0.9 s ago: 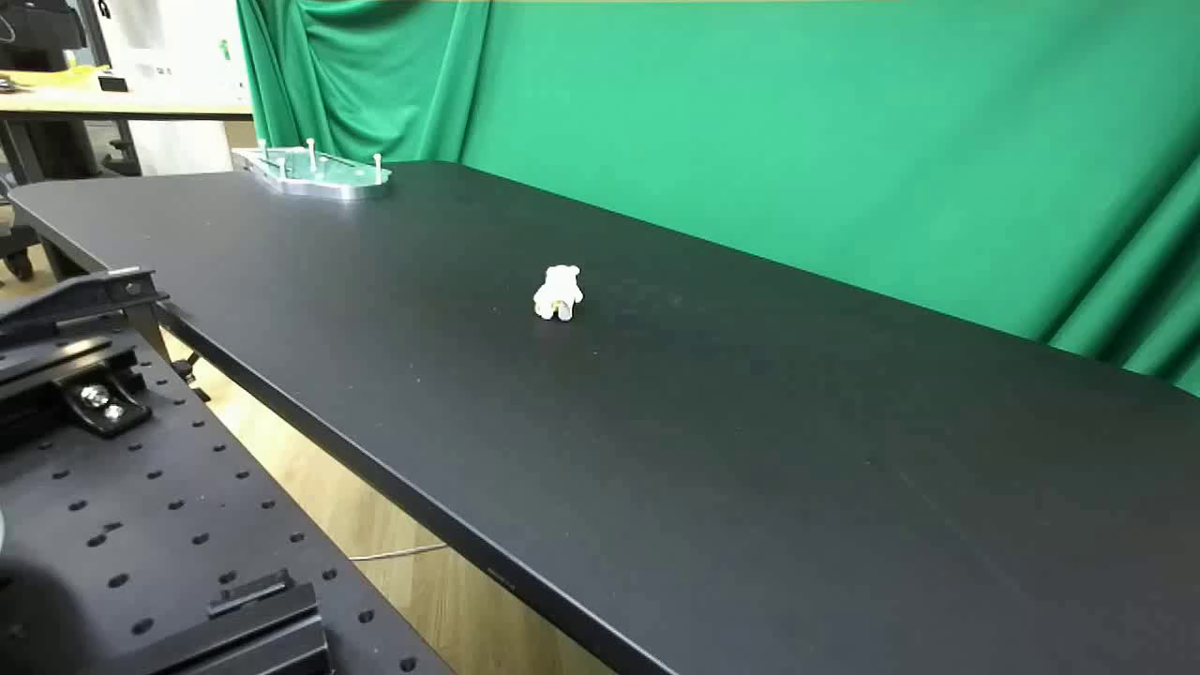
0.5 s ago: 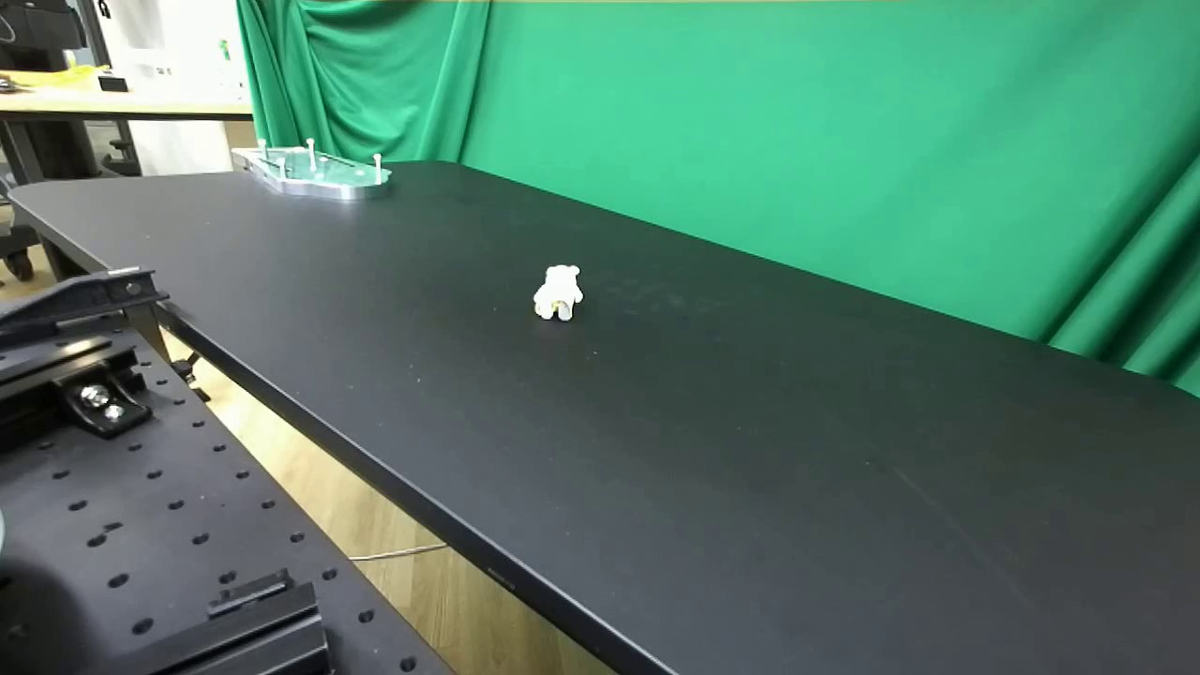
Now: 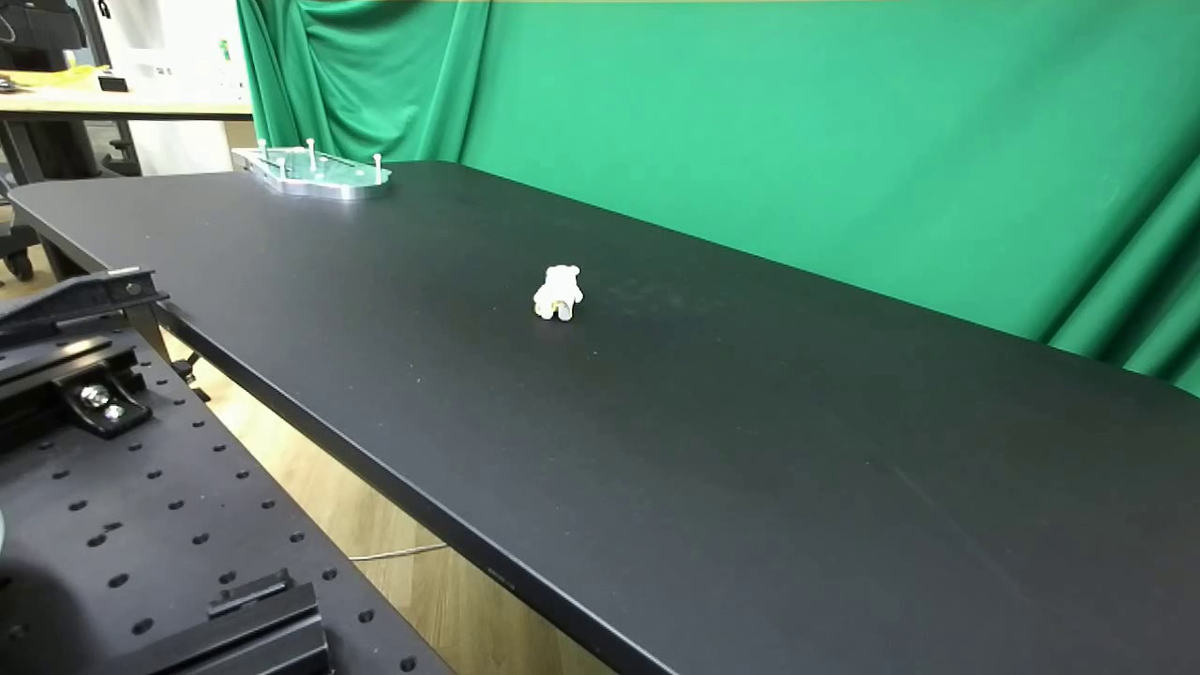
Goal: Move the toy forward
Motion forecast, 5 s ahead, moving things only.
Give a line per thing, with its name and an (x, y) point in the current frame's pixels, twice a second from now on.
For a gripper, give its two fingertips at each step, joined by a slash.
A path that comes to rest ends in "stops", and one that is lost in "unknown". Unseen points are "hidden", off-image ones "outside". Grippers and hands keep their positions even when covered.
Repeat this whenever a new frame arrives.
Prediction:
gripper: outside outside outside outside outside (672, 61)/(573, 60) (679, 129)/(592, 126) (642, 191)/(561, 184) (632, 204)/(551, 196) (612, 229)/(533, 226) (605, 271)/(526, 266)

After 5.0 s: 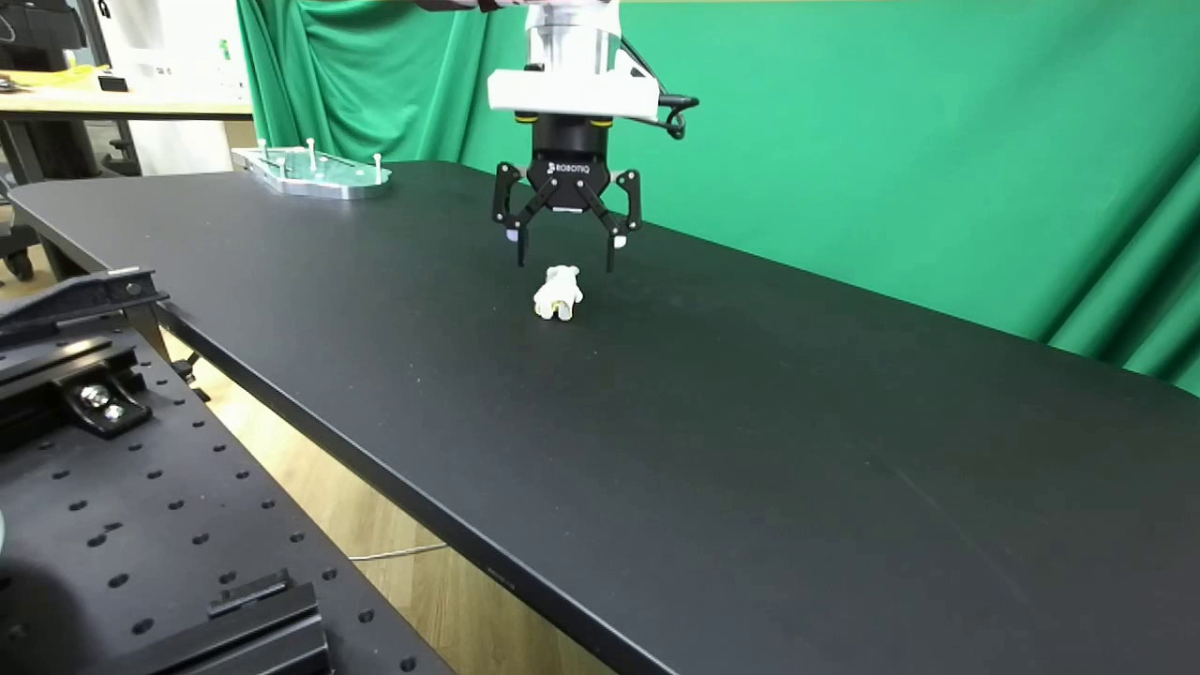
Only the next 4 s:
white teddy bear: (559, 292) (559, 292) (559, 292) (534, 267) (534, 255) (572, 266) (601, 275) (605, 280) (609, 284)
gripper: (605, 271)/(526, 266) (601, 293)/(525, 287) (580, 292)/(544, 290) (544, 277)/(518, 270) (559, 247)/(536, 237) (603, 258)/(581, 246) (630, 292)/(609, 279) (644, 296)/(602, 273) (640, 251)/(580, 226)

